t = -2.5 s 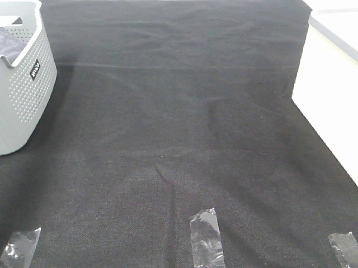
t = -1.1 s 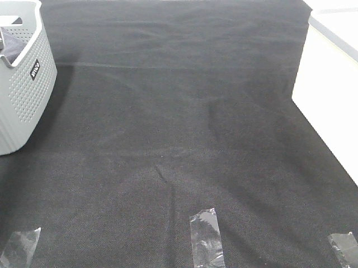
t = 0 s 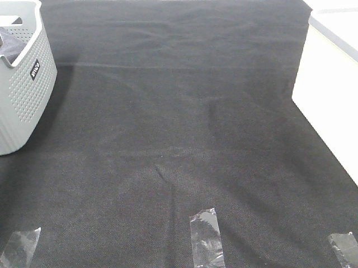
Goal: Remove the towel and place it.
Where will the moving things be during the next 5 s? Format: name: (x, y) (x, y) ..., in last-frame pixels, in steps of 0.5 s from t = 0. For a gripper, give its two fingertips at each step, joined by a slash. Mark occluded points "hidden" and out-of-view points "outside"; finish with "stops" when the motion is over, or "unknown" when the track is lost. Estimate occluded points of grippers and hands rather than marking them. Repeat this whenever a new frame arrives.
grey-purple towel: (8, 44) (8, 43) (8, 42) (14, 27) (54, 28) (93, 37) (99, 40) (100, 42) (102, 43) (99, 42) (81, 30)
right gripper: outside outside outside outside outside (260, 112)/(288, 80) (203, 55)/(220, 35) (148, 52)/(173, 29) (140, 49)/(154, 35) (142, 46)/(144, 41) outside

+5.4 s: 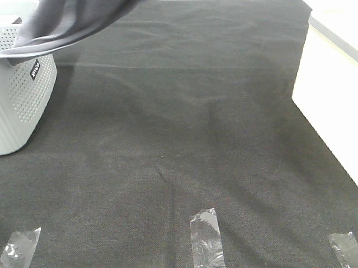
grey-purple towel: (66, 20) (134, 39) (202, 59) (186, 56) (174, 49) (168, 45) (160, 41) (165, 38) (171, 38) (172, 39) (173, 39)

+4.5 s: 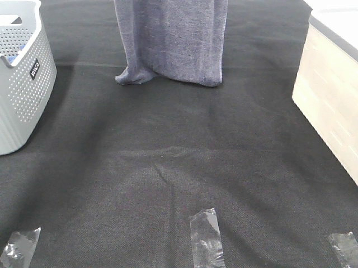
grey-purple towel: (172, 39) (173, 39) (162, 38) (193, 32) (169, 34) (164, 34) (171, 38) (175, 40) (180, 41) (187, 42) (176, 40)

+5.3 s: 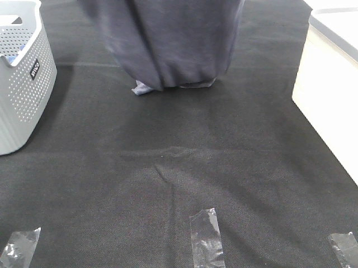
grey-purple towel: (169, 39) (162, 46) (156, 49) (159, 55) (166, 65) (174, 77) (177, 137) (179, 199) (179, 205) stops

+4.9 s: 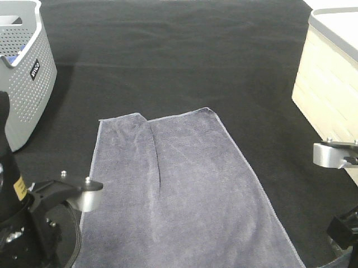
left gripper: outside outside outside outside outside outside (94, 148)/(50, 142) (95, 129)/(57, 127) (104, 126)/(71, 129) (113, 123)/(85, 131) (120, 125)/(92, 134)
right gripper: outside outside outside outside outside outside (260, 119)/(289, 126) (252, 105)/(277, 113) (243, 104)/(270, 113) (234, 104)/(263, 112) (230, 111)/(259, 118)

